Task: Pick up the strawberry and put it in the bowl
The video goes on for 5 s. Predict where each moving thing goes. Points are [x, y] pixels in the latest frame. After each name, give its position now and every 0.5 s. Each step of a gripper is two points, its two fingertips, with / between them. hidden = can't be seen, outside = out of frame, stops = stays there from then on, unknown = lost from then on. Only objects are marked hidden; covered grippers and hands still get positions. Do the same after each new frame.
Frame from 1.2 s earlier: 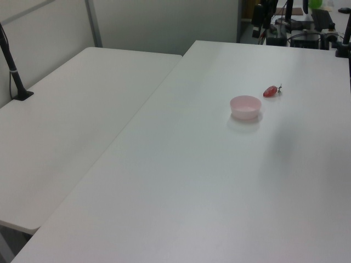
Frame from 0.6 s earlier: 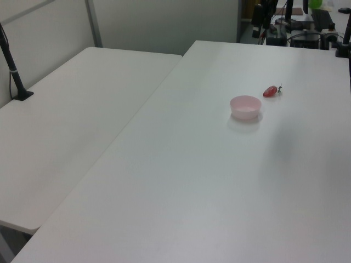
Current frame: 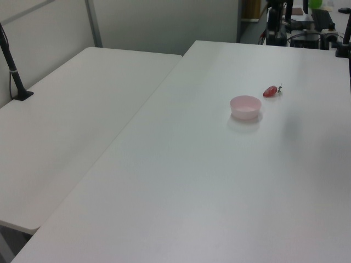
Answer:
red strawberry: [271, 91] [271, 91] [271, 91] [271, 92] [273, 92] [273, 91] [270, 87] [262, 87] [251, 97] [243, 107] [243, 107]
robot gripper: [271, 35]/[277, 28] [265, 75]/[270, 63] [269, 87]/[268, 75] [268, 97]/[267, 85] [267, 96]/[267, 90] [266, 95]/[266, 89] [263, 91]/[263, 85] [255, 89]/[255, 83] [244, 96]/[245, 88] [237, 99]/[239, 89] [238, 85]/[242, 73]

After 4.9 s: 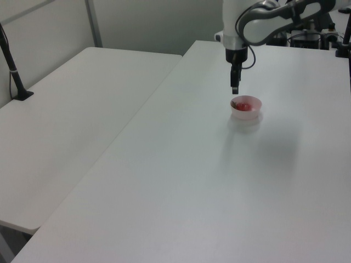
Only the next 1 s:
robot gripper: [235, 93]/[238, 81] [247, 63]/[255, 52] [257, 40]/[268, 32]

